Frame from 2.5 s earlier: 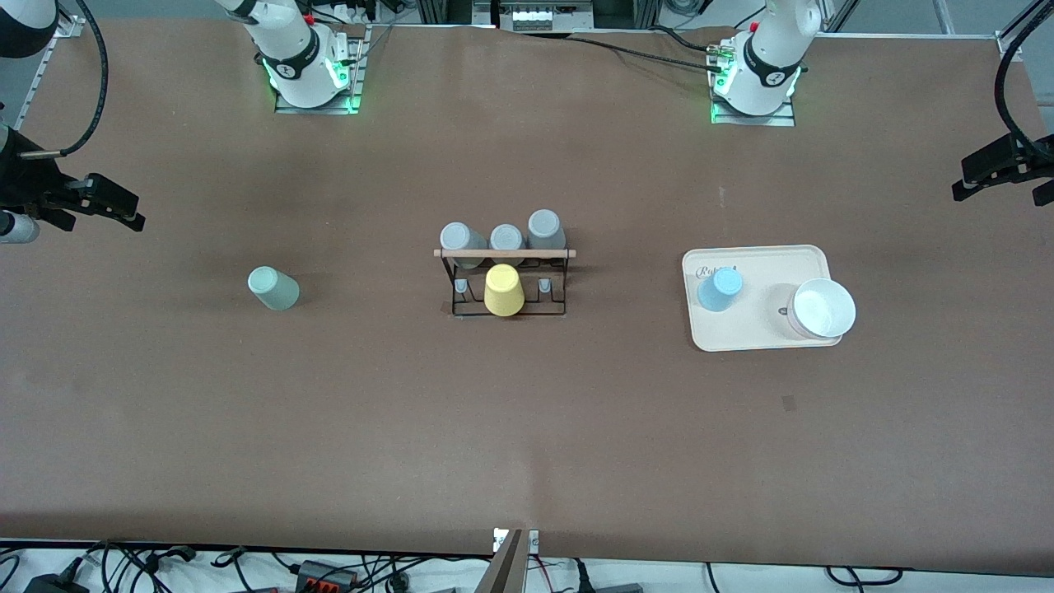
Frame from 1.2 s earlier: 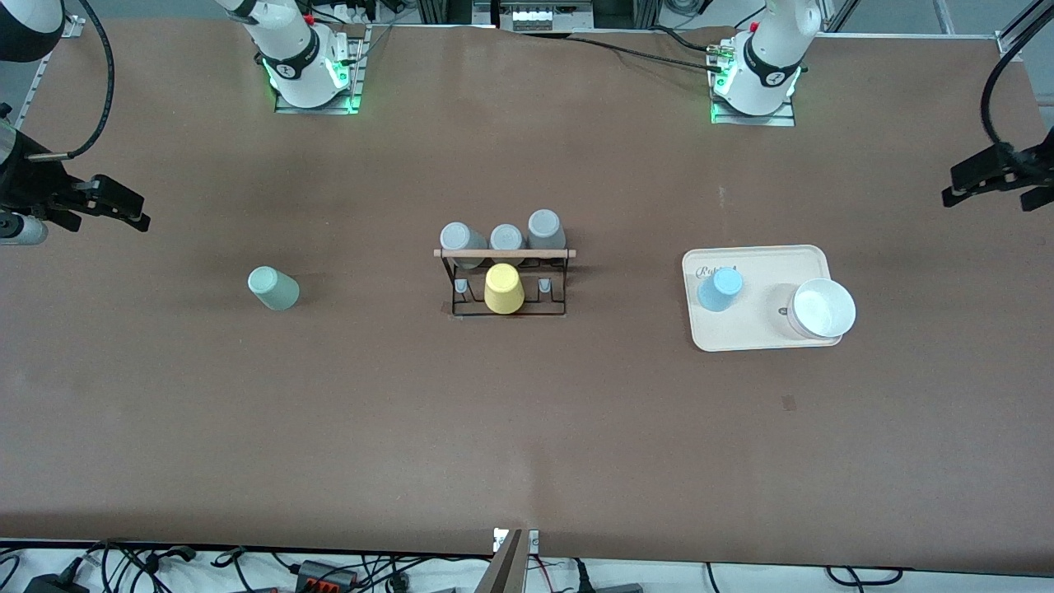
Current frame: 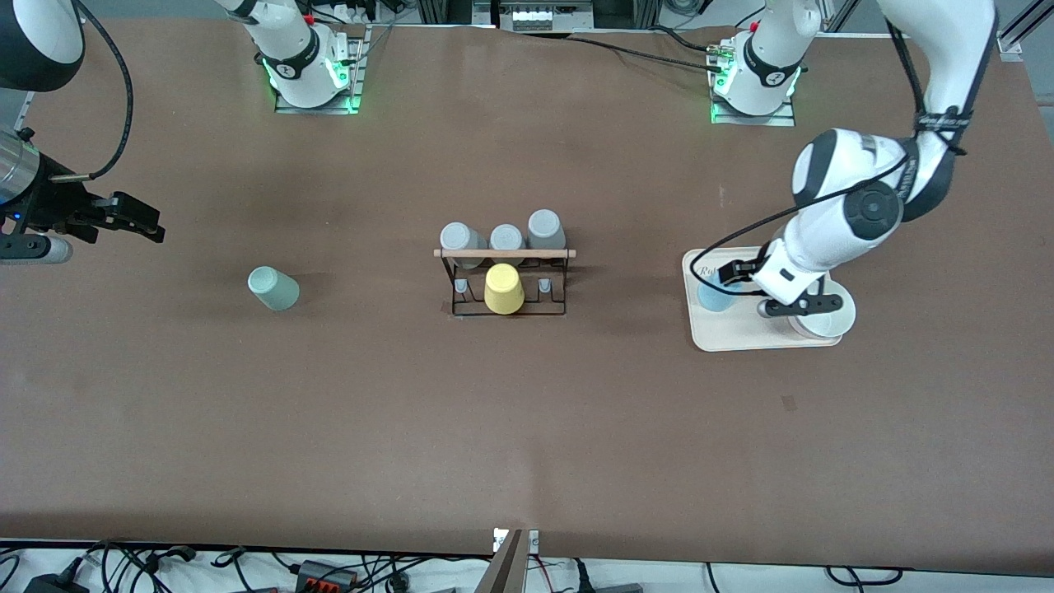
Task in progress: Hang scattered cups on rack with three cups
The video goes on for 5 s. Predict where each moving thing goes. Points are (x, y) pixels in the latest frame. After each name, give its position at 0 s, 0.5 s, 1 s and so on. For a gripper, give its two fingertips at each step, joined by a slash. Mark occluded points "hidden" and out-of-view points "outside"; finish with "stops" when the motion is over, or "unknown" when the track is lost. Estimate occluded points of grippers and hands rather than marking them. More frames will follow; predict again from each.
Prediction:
blue cup: (720, 288) (720, 288) (721, 290) (727, 298) (723, 297) (702, 282) (659, 281) (603, 288) (547, 295) (545, 290) hidden
robot's left gripper: (728, 282)/(774, 278) (708, 286)/(751, 281) (708, 283)/(741, 279) (711, 286)/(739, 282) (737, 289)/(770, 284) (717, 276)/(751, 268) (627, 255)/(659, 242) (561, 280)/(592, 264) (531, 286)/(561, 270) stops
robot's right gripper: (98, 237)/(159, 237) (96, 243)/(157, 242) (93, 247)/(154, 247) (93, 249)/(154, 249) (92, 250)/(154, 250) (91, 251)/(153, 251) (92, 252)/(154, 252) (92, 254)/(153, 254) (99, 259)/(160, 259) (106, 262)/(165, 263) (114, 266)/(173, 266)

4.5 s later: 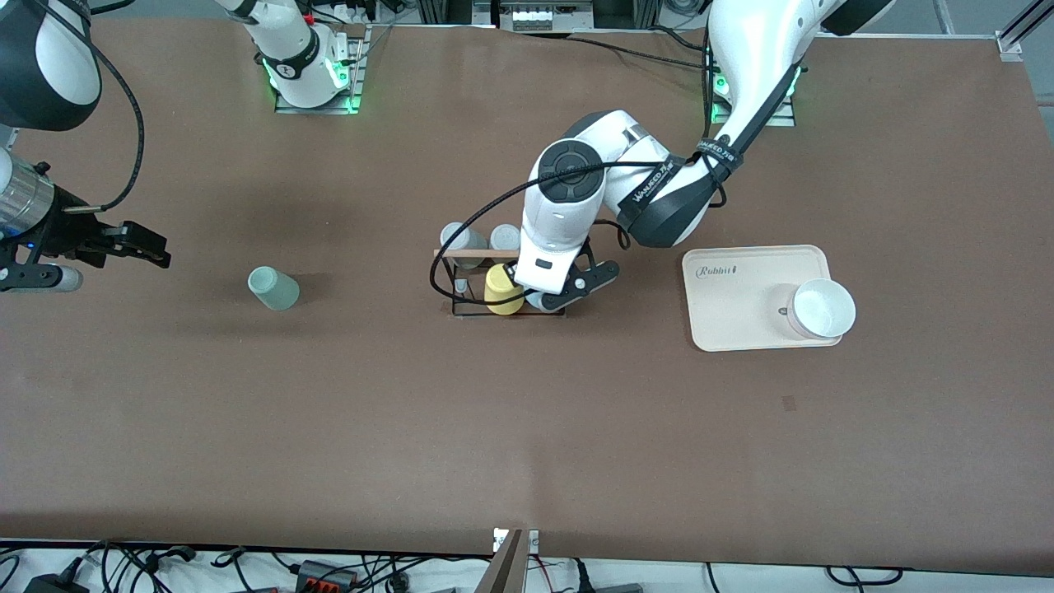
robot's left gripper: (526, 281)/(556, 265) (528, 281)/(557, 266) (529, 282)/(558, 267) (528, 285)/(559, 268) (544, 294)/(578, 274) (609, 311)/(652, 284) (678, 312)/(728, 286) (752, 285)/(808, 270) (819, 255)/(881, 240) (851, 250)/(917, 242) (899, 224)/(968, 220)
robot's right gripper: (106, 262)/(165, 262) (114, 266)/(172, 266) (119, 266)/(177, 266) (129, 270)/(186, 269) (130, 269)/(187, 269) (180, 276)/(233, 275) (221, 282)/(268, 281) (232, 280)/(277, 281) (240, 281)/(283, 284) (245, 280)/(287, 282) (255, 281)/(285, 283)

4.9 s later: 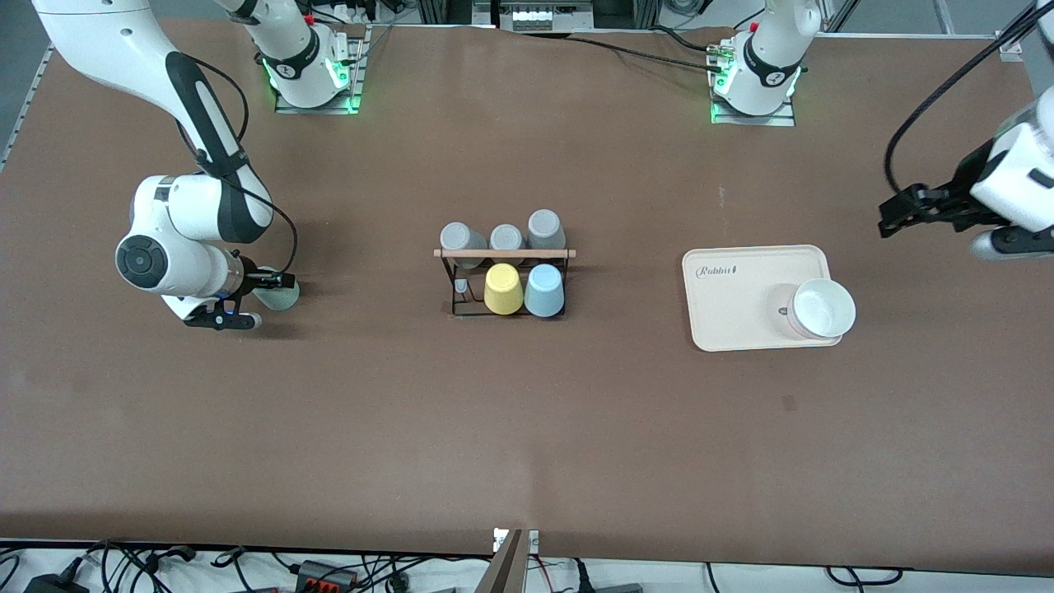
pale green cup: (273, 288) (263, 297) (337, 300) (391, 293) (444, 285) (460, 288) stops
robot's left gripper: (884, 231)/(952, 226) (917, 213)/(987, 208) (922, 212)/(992, 207) (930, 198)/(1002, 193) (927, 196)/(998, 193) (930, 201)/(1000, 199) stops
robot's right gripper: (251, 280)/(288, 283) (242, 287)/(274, 288) (311, 286)/(346, 289) (402, 270)/(436, 280) (438, 263)/(470, 275) (442, 270)/(473, 283) (449, 274)/(479, 287) (439, 276)/(481, 296) (373, 293)/(419, 317) (216, 319)/(268, 335) (95, 310)/(156, 319)

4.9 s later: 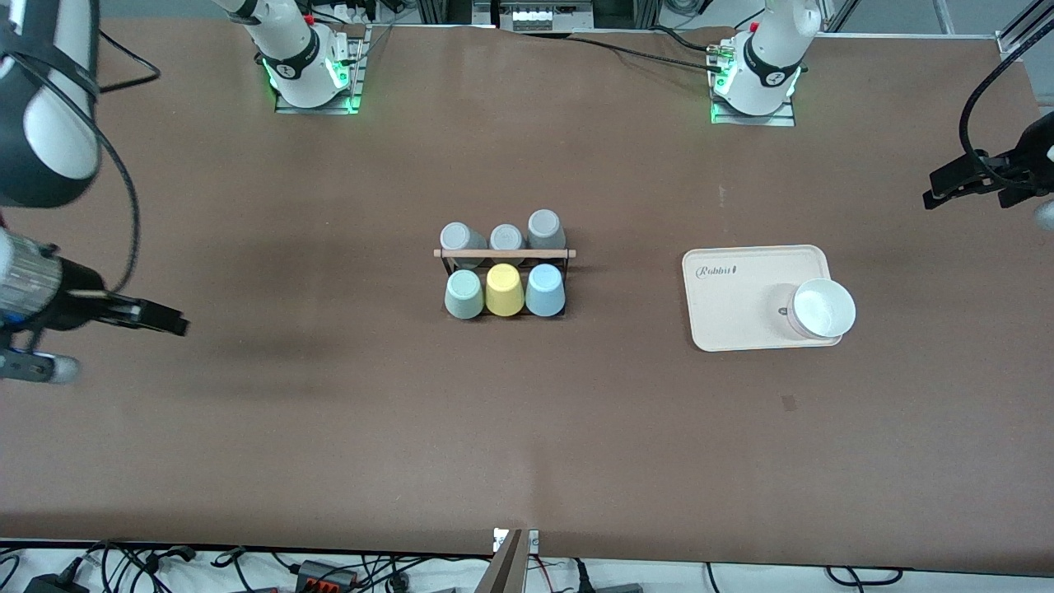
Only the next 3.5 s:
robot's left gripper: (929, 202)/(999, 201) (931, 211)/(1002, 210) (938, 224)/(1010, 222) stops
robot's right gripper: (127, 319)/(185, 328) (40, 284)/(107, 288) (57, 279)/(121, 282) (76, 246)/(139, 249) (80, 240)/(144, 241) stops

